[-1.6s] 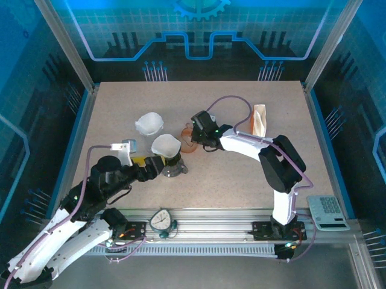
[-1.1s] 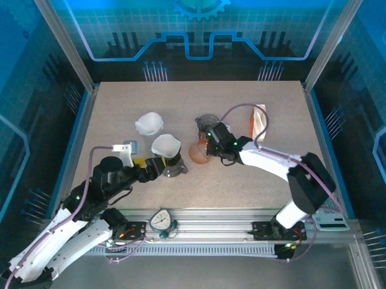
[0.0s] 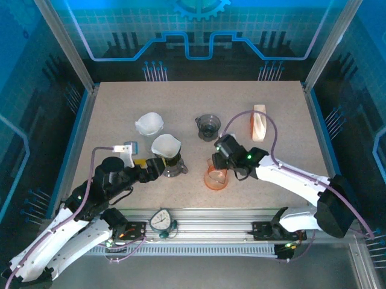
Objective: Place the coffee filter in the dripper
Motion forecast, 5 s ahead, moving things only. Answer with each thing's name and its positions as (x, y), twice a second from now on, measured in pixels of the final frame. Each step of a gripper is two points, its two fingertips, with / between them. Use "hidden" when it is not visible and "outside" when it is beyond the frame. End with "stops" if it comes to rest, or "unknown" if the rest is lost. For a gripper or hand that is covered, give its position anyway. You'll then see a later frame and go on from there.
smoky grey dripper: (208, 127) (208, 127) (211, 129) (218, 133) (223, 155) (219, 168) stops
robot's right gripper: (218, 159)/(231, 156) (216, 128)/(228, 131) (218, 128)/(219, 128) (231, 132)/(231, 132) (236, 154)/(237, 154) (230, 165)/(231, 165) (226, 163)/(234, 164) (235, 144)/(249, 145) (250, 123)/(258, 124) (251, 117)/(257, 117) (252, 117)/(256, 117)

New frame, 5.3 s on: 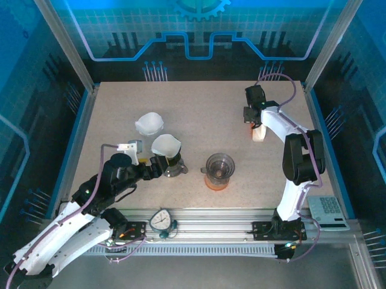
white paper coffee filter: (258, 122) (258, 122) (254, 126) (247, 141) (238, 159) (232, 168) (230, 167) (226, 166) (222, 167) stops
robot's left gripper: (148, 160)/(166, 158) (148, 160)/(166, 158) (148, 160)/(166, 158) (147, 160)/(165, 158) (147, 160)/(165, 158) (147, 160)/(165, 158) (147, 160)/(165, 158) (147, 160)/(165, 158) (147, 160)/(165, 158) (151, 160)/(168, 159) (174, 155)/(186, 156)
robot's right gripper: (254, 117)/(256, 117) (257, 116)/(257, 116) (262, 118)/(262, 118) (248, 139)/(248, 139) (239, 156)/(240, 156) (229, 158)/(230, 158) (221, 159)/(221, 159) (217, 161)/(217, 160) (216, 165)/(217, 165) (212, 166)/(222, 159) (223, 163)/(236, 156)

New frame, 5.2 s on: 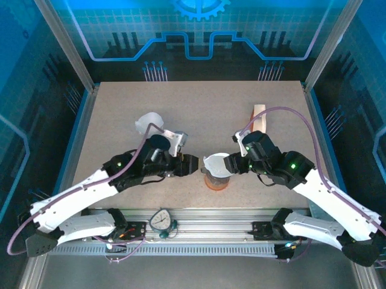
robot's left gripper: (190, 159)/(199, 161) (193, 161)/(204, 164) (193, 161)/(205, 164) (198, 162)/(209, 164) (202, 166)/(209, 167) stops
robot's right gripper: (227, 159)/(240, 154) (227, 156)/(234, 153) (229, 156)/(229, 156) (227, 159)/(227, 158) (227, 158)/(228, 158) (226, 158)/(240, 152) (231, 159)/(235, 158) (232, 162)/(233, 162) (225, 165)/(239, 159) (221, 165)/(236, 158) (219, 167)/(234, 161)

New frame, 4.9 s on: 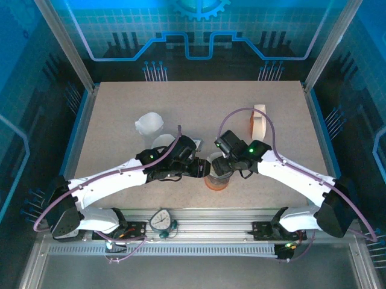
robot's left gripper: (200, 167)/(209, 169) (200, 168)/(209, 169) (200, 164)/(209, 165) (200, 163)/(207, 164) (198, 162)/(206, 162) (196, 158)/(207, 158) (200, 158)/(209, 159) stops
robot's right gripper: (219, 166)/(234, 160) (218, 168)/(233, 161) (218, 167)/(232, 161) (218, 167)/(232, 161) (220, 158)/(236, 152) (223, 155)/(239, 151) (225, 162)/(240, 157) (225, 163)/(240, 158) (219, 164)/(235, 158) (218, 166)/(233, 159) (218, 168)/(233, 160)

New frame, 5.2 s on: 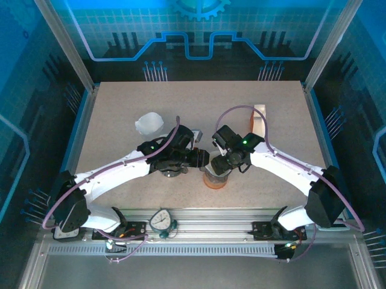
clear cup with clear lined dripper: (150, 130) (150, 130) (150, 130) (150, 130) (150, 130) (150, 130) (150, 130) (150, 130) (159, 130) (168, 131) (176, 133)
robot's left gripper: (200, 159)/(208, 159) (200, 160)/(207, 160) (200, 160)/(207, 160) (199, 160)/(209, 161) (198, 155)/(211, 155) (152, 125)/(162, 121) (131, 145)/(133, 141) (139, 145)/(139, 145) (149, 143)/(149, 143) (163, 143)/(163, 142) (171, 141)/(171, 141)
robot's right gripper: (219, 168)/(233, 160) (221, 163)/(237, 155) (223, 166)/(239, 158) (228, 157)/(245, 150) (230, 158)/(248, 152) (230, 162)/(247, 156) stops

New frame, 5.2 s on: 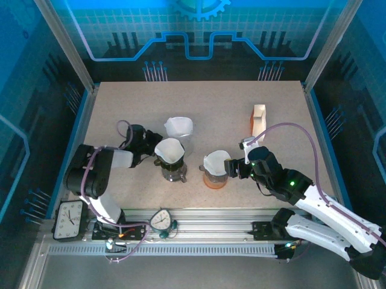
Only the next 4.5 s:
robot's left gripper: (162, 139)/(162, 139) (136, 123)/(148, 108) (118, 135)/(138, 130) (116, 138)/(136, 134) (120, 140)/(140, 137) stops
robot's right gripper: (228, 160)/(245, 155) (230, 159)/(248, 153) (230, 158)/(251, 152) (232, 158)/(254, 152) (240, 151)/(264, 148) (263, 140)/(286, 142) (253, 139)/(273, 138) (252, 134)/(273, 133) stops

